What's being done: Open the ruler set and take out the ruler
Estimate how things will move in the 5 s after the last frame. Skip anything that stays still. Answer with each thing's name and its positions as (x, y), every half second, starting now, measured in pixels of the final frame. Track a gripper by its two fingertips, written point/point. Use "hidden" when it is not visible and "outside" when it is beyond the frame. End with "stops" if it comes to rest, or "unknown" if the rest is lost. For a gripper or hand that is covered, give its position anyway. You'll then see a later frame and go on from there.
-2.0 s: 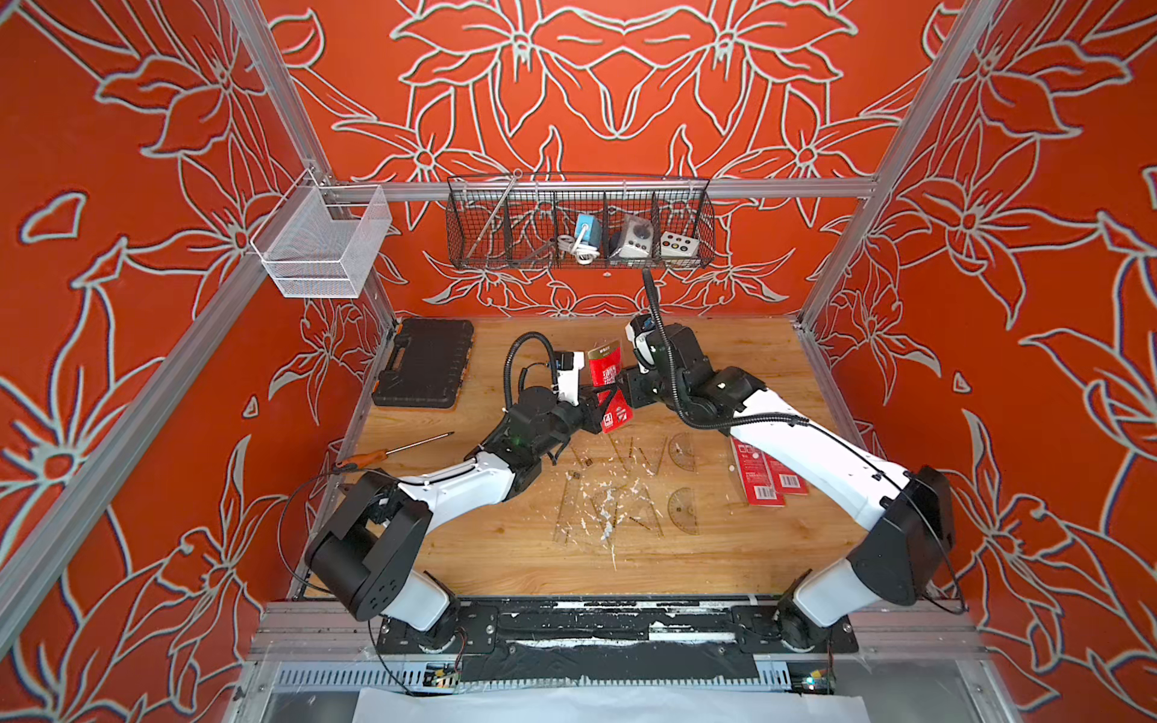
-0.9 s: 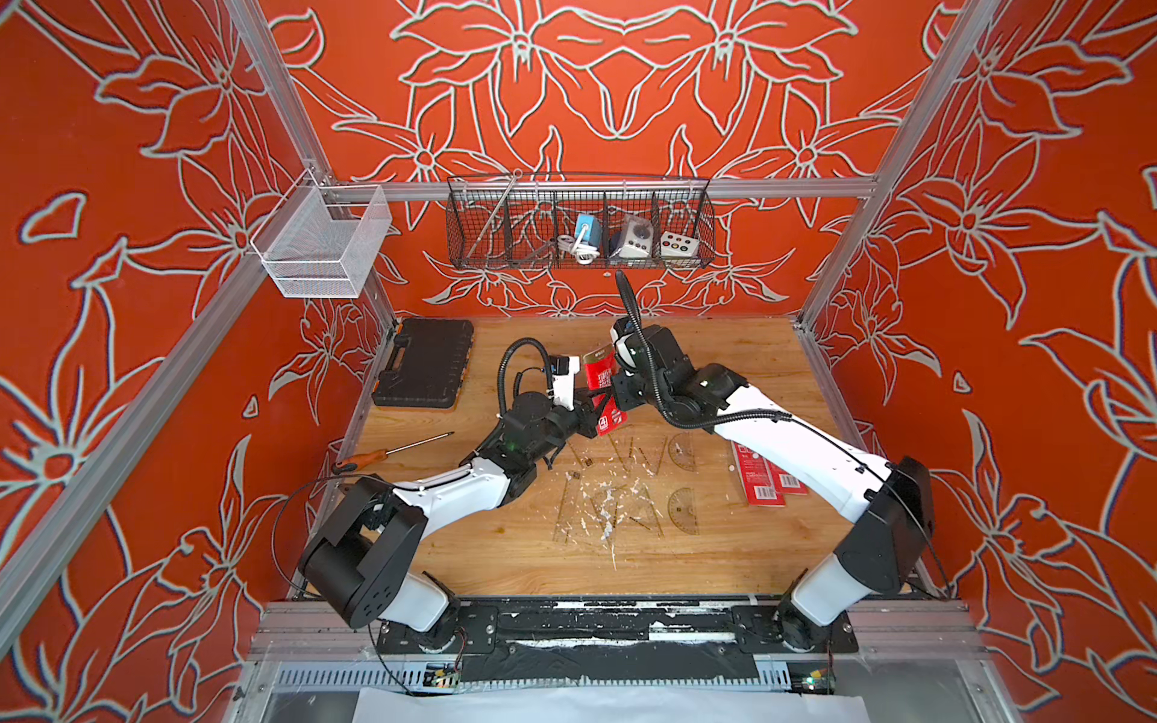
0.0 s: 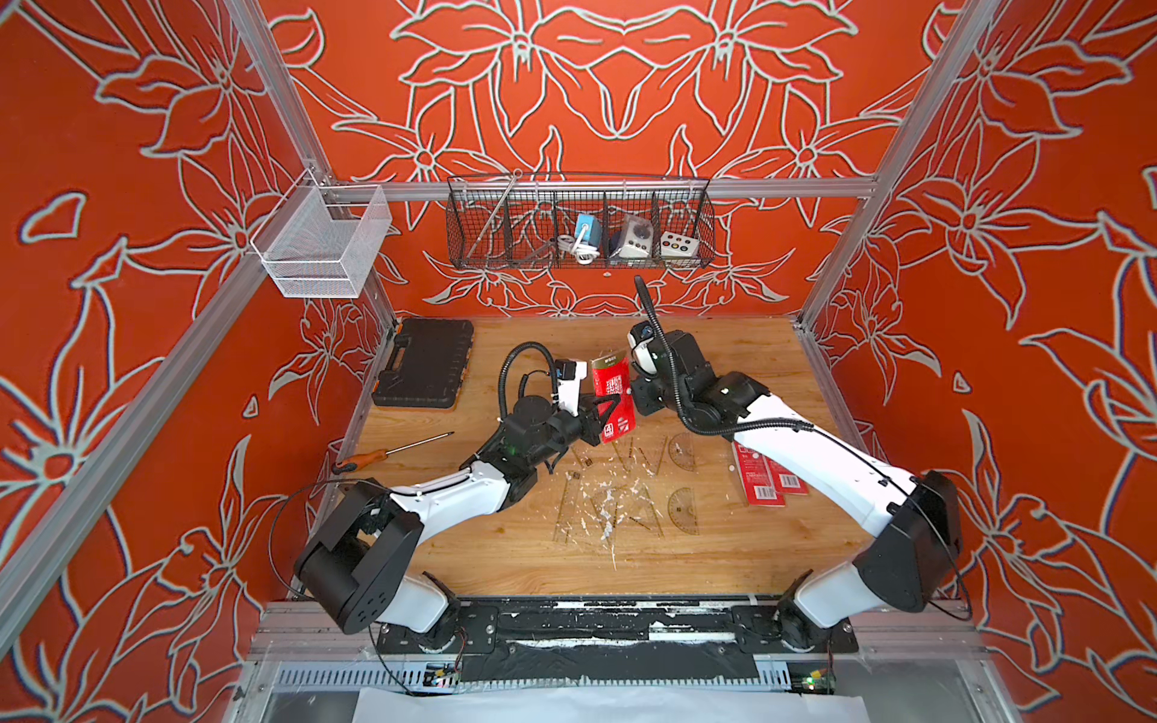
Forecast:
red ruler set packet: (615, 398) (611, 390) (611, 390) (613, 390) (614, 390) (628, 389) (656, 385) stops
robot's left gripper: (615, 395)/(617, 396) (613, 391)/(614, 392) (614, 391)/(615, 392) (615, 389)/(617, 390) (617, 390)/(619, 391) (618, 387)/(620, 388) (608, 385)/(620, 389) (636, 386)/(640, 388) (658, 407)/(658, 407) (655, 415)/(655, 415) (648, 407)/(648, 407)
robot's right gripper: (642, 378)/(643, 377) (653, 380)/(673, 372) (632, 397)/(657, 384) (627, 397)/(652, 386) (633, 384)/(647, 377) (637, 382)/(638, 382) (673, 394)/(675, 393) (662, 405)/(664, 404) (659, 396)/(660, 395) stops

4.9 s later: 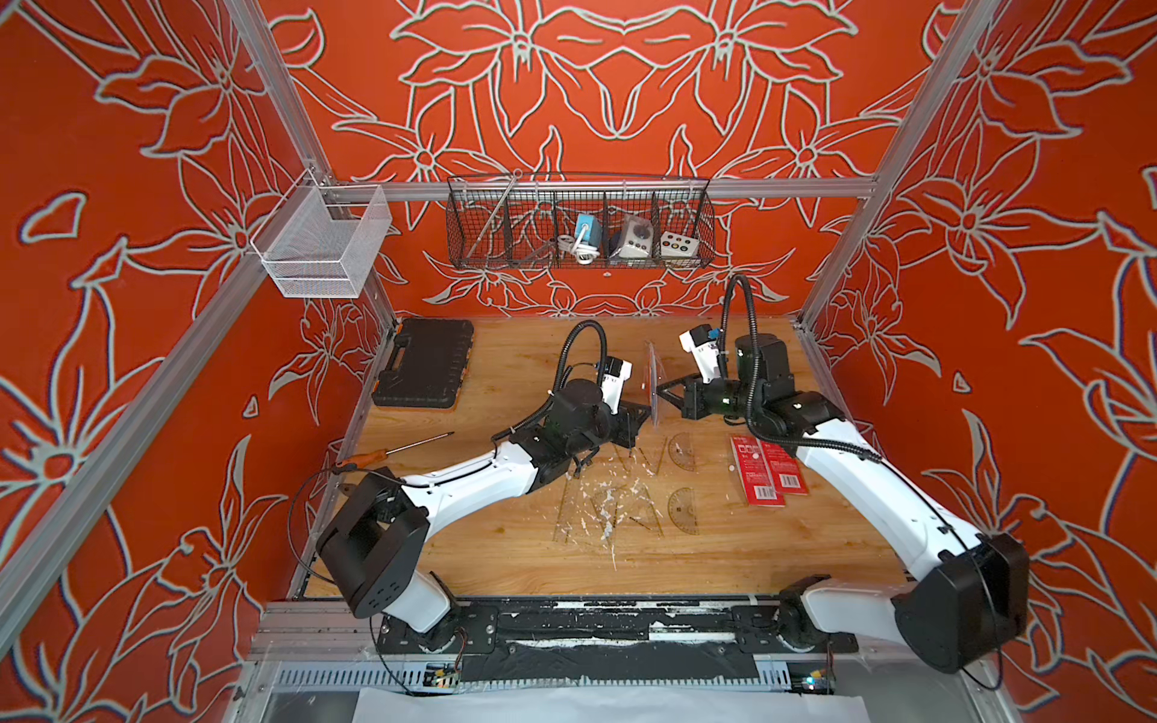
robot's left gripper: (649, 409)/(649, 409) (637, 401)/(637, 401) (632, 403)/(633, 403) (653, 411)/(653, 411) (658, 414)/(659, 415) (648, 406)/(648, 406) (648, 394)/(648, 394) (651, 383)/(655, 384) (654, 384)/(657, 385) stops

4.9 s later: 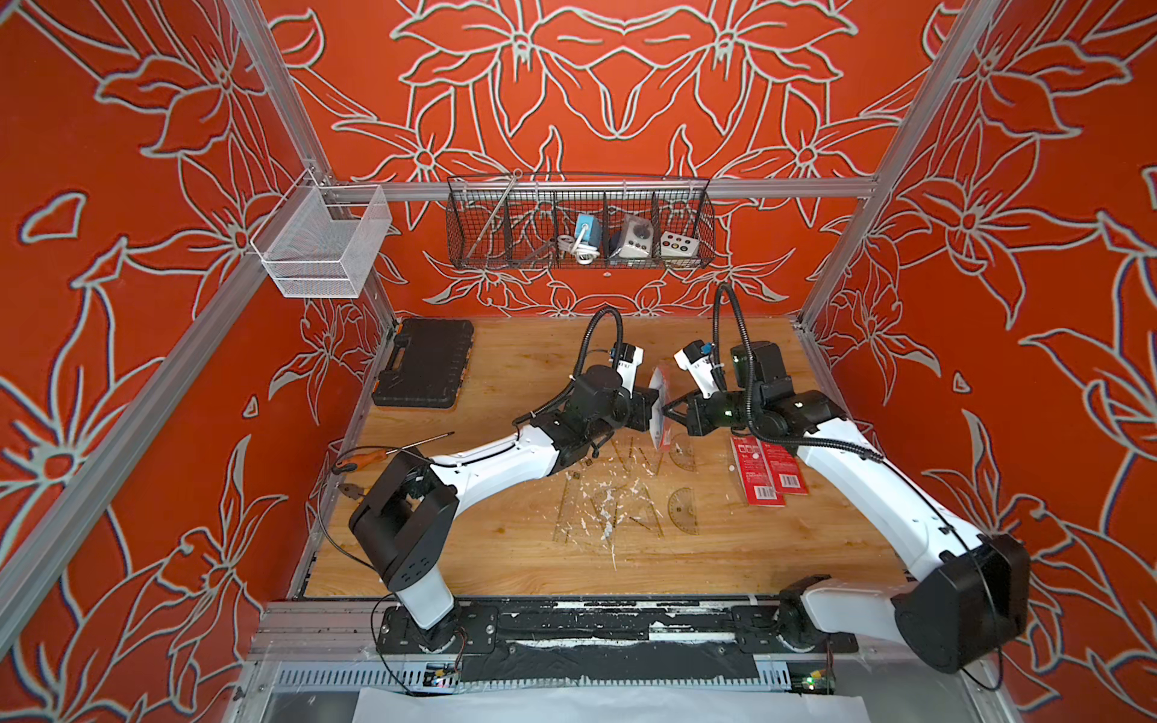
red ruler set packet: (658, 405) (662, 407) (666, 409) (667, 411) (668, 410) (679, 400) (687, 393) (690, 390) (688, 390) (685, 390) (671, 392)
clear triangle ruler: hidden hidden hidden hidden (659, 416) (654, 411) (634, 404) (616, 395) stops
robot's left gripper: (656, 392)/(656, 392) (661, 394)/(665, 395) (667, 399)/(669, 399) (668, 401)/(668, 401) (661, 399)/(662, 399) (647, 389)/(647, 389) (619, 381)/(619, 381) (608, 373)/(608, 373) (605, 372)/(606, 372) (599, 380)/(604, 376) (623, 374)/(623, 374)
robot's right gripper: (663, 411)/(664, 410) (665, 411)/(667, 411) (665, 411)/(667, 410) (666, 413)/(668, 412) (671, 420)/(672, 419) (681, 414)/(682, 414) (695, 394)/(696, 394) (696, 394)/(697, 393) (696, 394)/(697, 393) (693, 393)/(694, 393) (674, 393)/(676, 392)

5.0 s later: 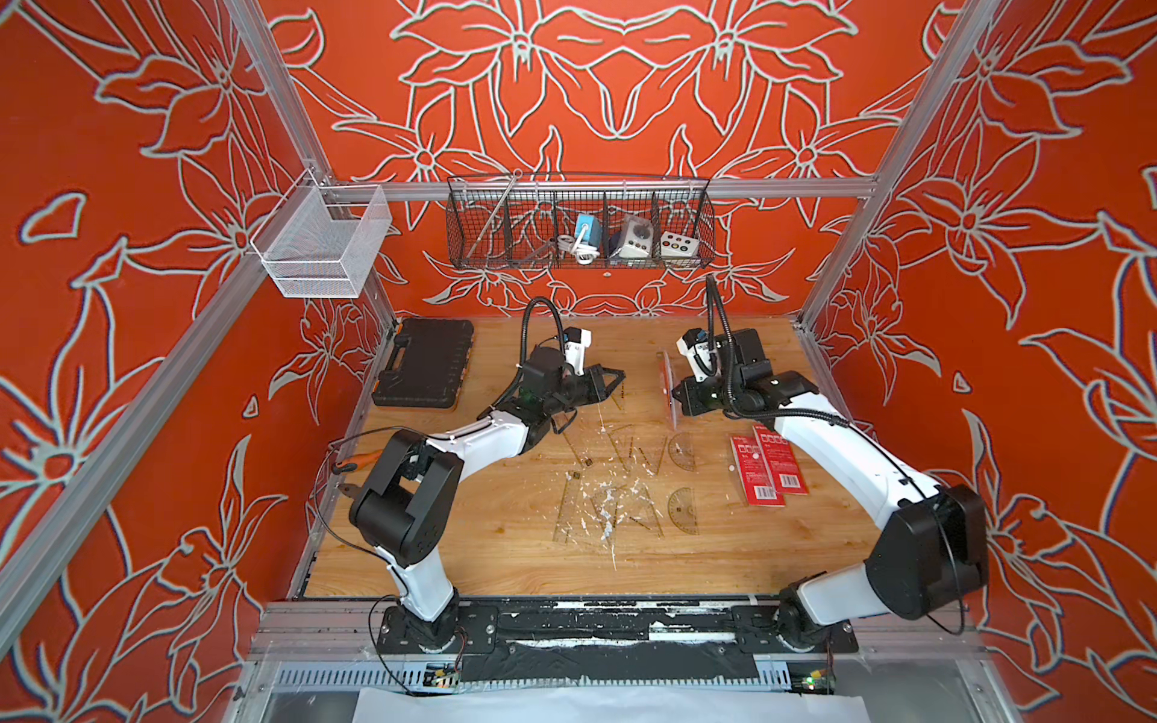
robot's left gripper: (623, 374)/(623, 374) (654, 398)/(654, 398) (659, 399)/(659, 399) (657, 399)/(657, 399) (657, 397)/(657, 397) (653, 396)/(658, 396) (660, 392)/(660, 392) (658, 394)/(658, 394) (658, 390)/(658, 390) (667, 394)/(668, 394) (668, 398)/(668, 398)

